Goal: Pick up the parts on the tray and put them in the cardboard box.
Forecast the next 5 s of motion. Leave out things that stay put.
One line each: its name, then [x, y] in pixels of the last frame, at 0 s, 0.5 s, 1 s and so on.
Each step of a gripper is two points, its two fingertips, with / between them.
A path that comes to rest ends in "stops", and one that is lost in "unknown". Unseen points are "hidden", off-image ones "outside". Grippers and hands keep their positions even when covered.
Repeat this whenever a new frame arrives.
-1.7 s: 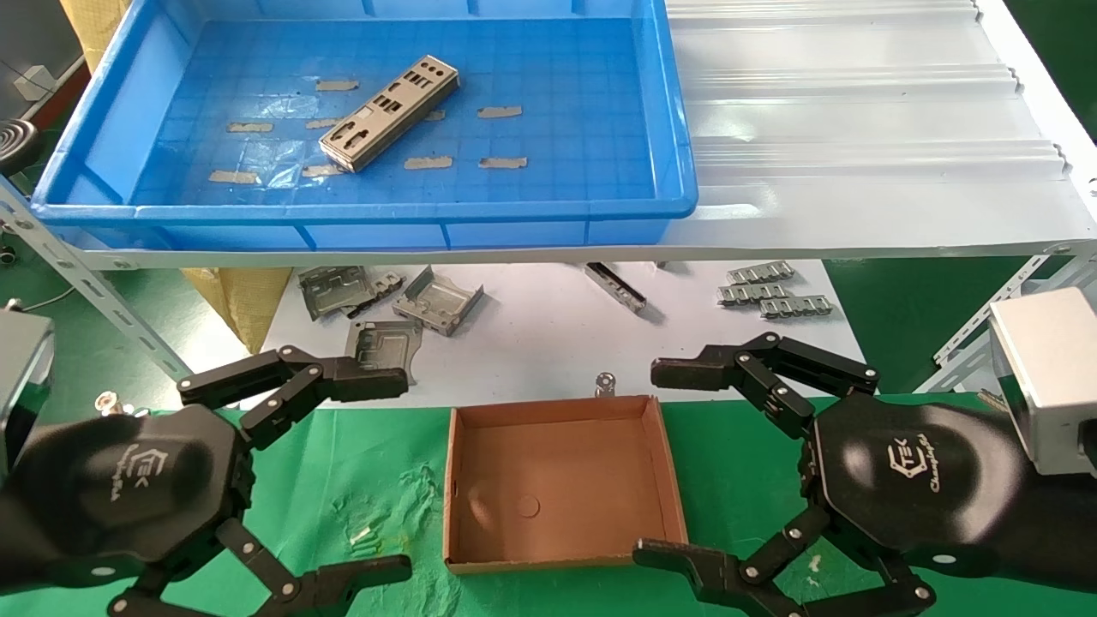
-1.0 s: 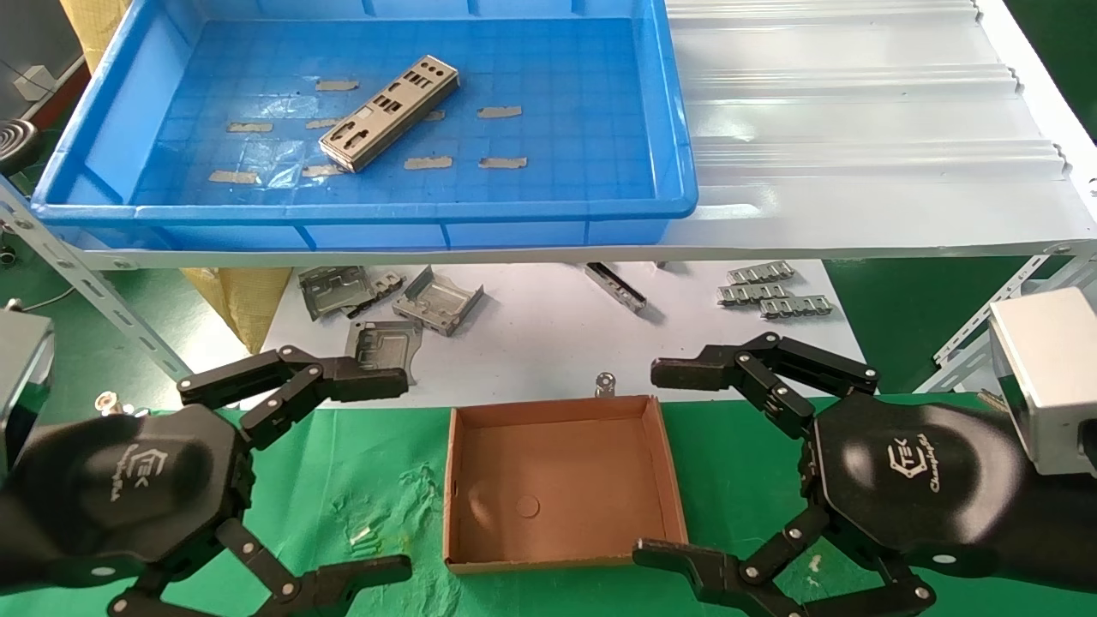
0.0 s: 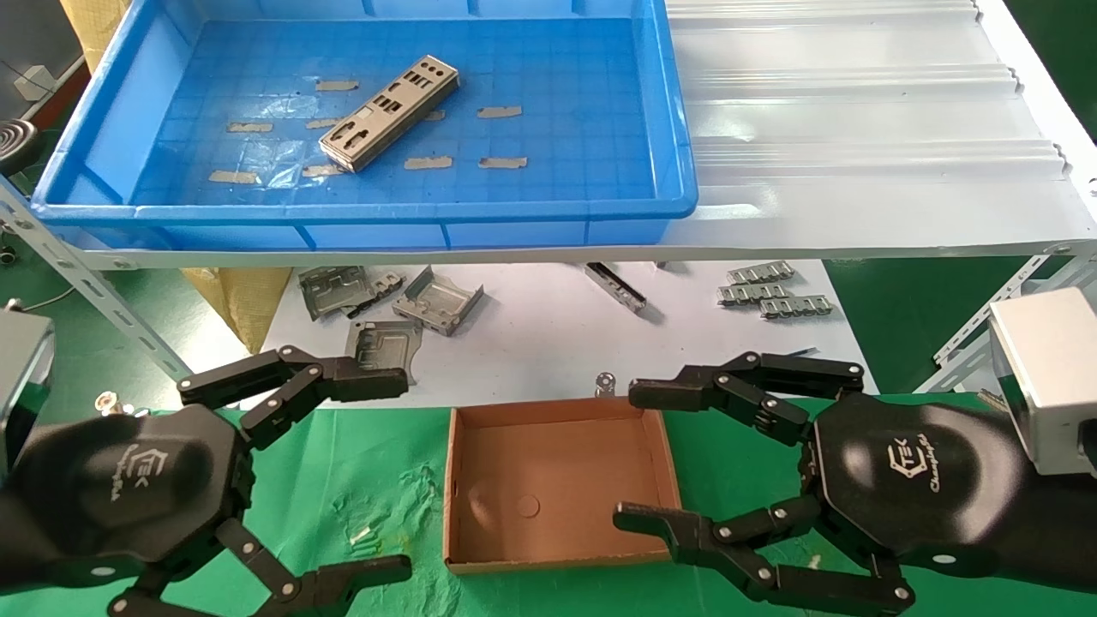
robot's left gripper: [387, 541]/[387, 391] [388, 529]/[387, 380] [421, 265]/[390, 170] [443, 130]/[397, 74] [430, 99]/[378, 54] [429, 94]/[375, 51] [429, 95]/[377, 56] [424, 91]/[386, 62] [417, 78]/[395, 61] [418, 78]/[395, 60] [421, 78]/[387, 53]
robot's right gripper: [628, 529]/[636, 392] [615, 485]/[619, 424] [613, 460]/[614, 446] [613, 457]/[613, 448] [613, 457]/[613, 448] [613, 462]/[614, 444] [616, 491]/[621, 419] [631, 534]/[639, 389] [643, 556]/[650, 377] stops

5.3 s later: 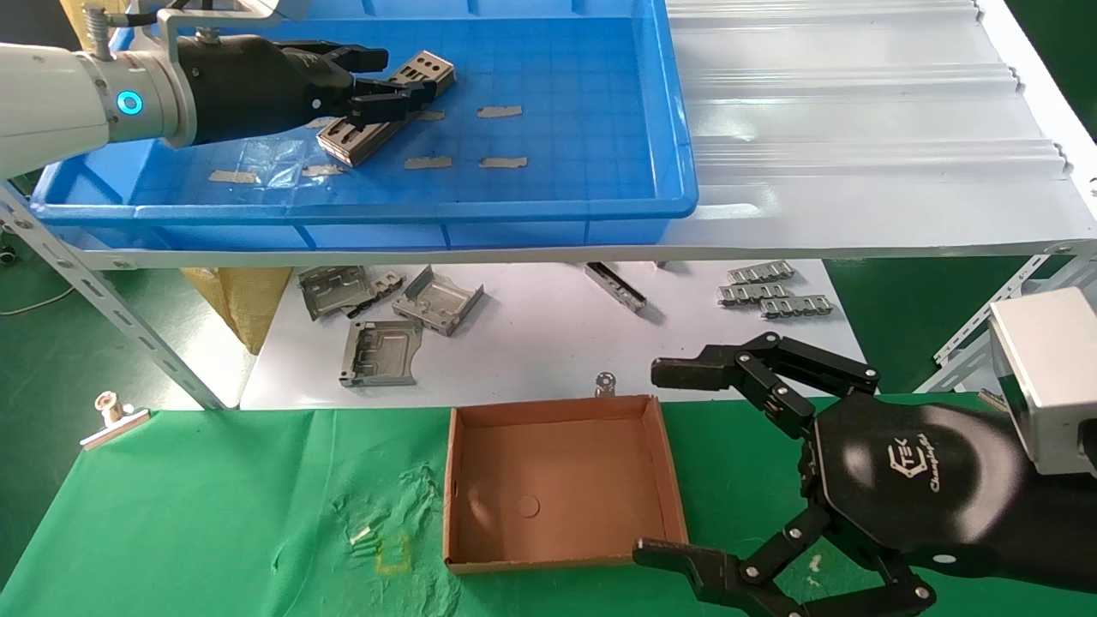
robot's left gripper: [422, 80]/[386, 53] [420, 78]/[396, 60] [416, 69]/[409, 63] [425, 71]/[417, 63] [416, 78]/[390, 52] [415, 88]/[372, 51] [412, 85]/[376, 57] [406, 75]/[391, 63] [407, 63]/[400, 57] [403, 61]/[384, 45] [403, 74]/[369, 48]

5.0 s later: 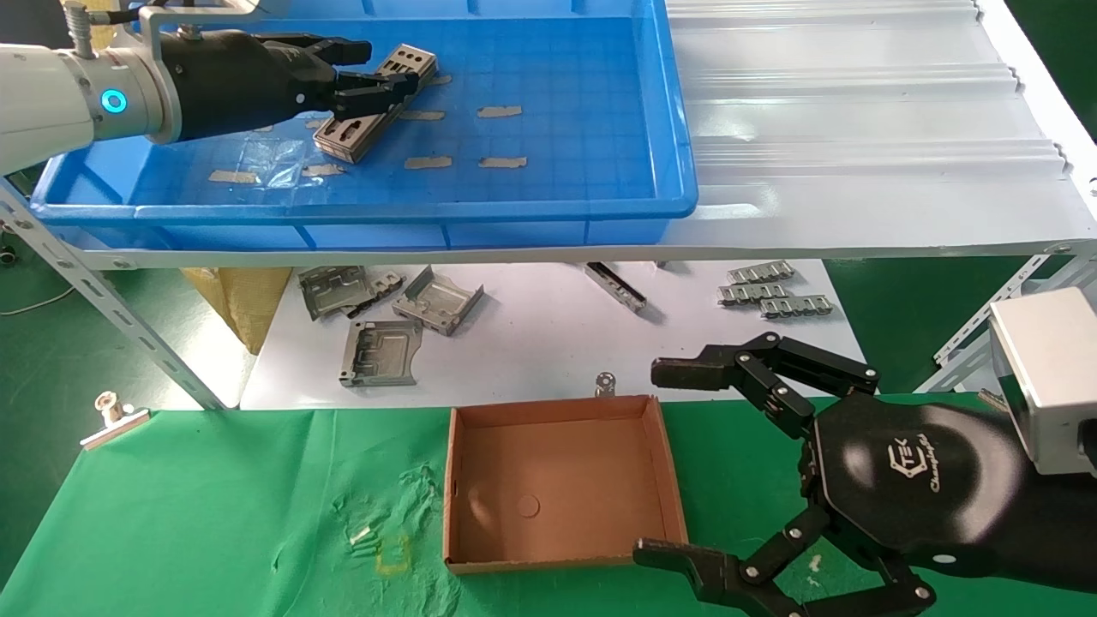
silver metal I/O shield plate: [375, 101] [368, 96] [371, 87] [406, 68] [469, 142] [526, 366] [574, 446] [560, 440] stops
robot's left gripper: [403, 74]/[369, 48] [397, 75]/[371, 57] [397, 58]/[376, 43] [416, 13]/outside [502, 105]/[489, 78] [548, 339]/[544, 307] [592, 439]/[589, 411] [590, 446]/[588, 418] [599, 449]/[594, 404] [596, 476]/[586, 402] [570, 453]/[554, 369]

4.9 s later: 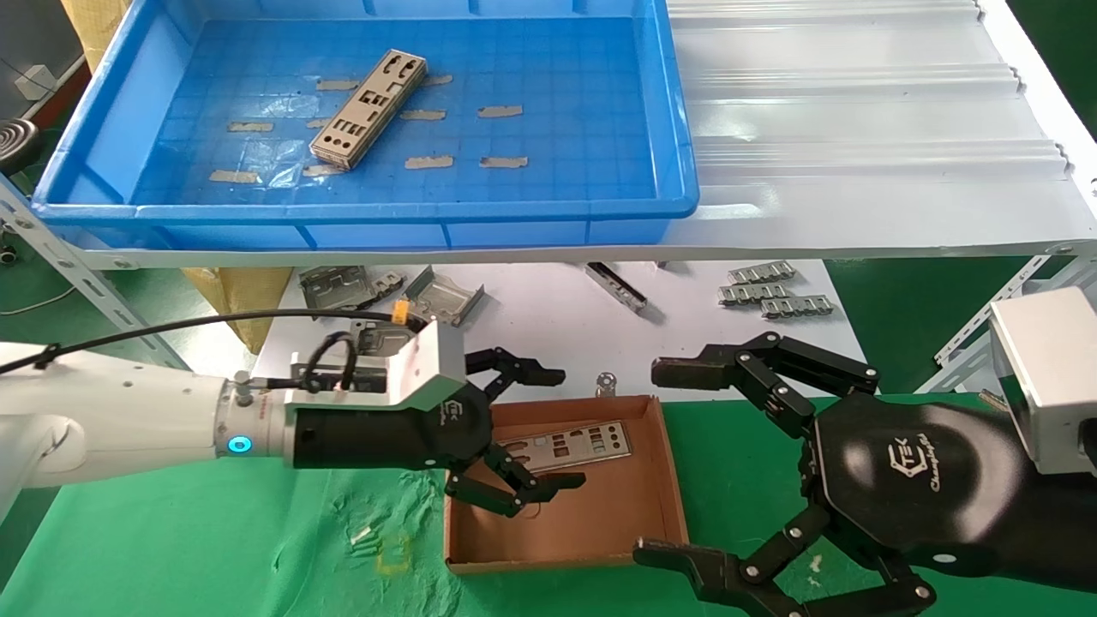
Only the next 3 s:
robot's left gripper: [578, 459]/[563, 376] [533, 432]/[513, 346] [476, 431]/[457, 334] [415, 484]/[406, 358] [381, 558]/[384, 400] [385, 548]/[386, 395] [386, 542]/[387, 391]

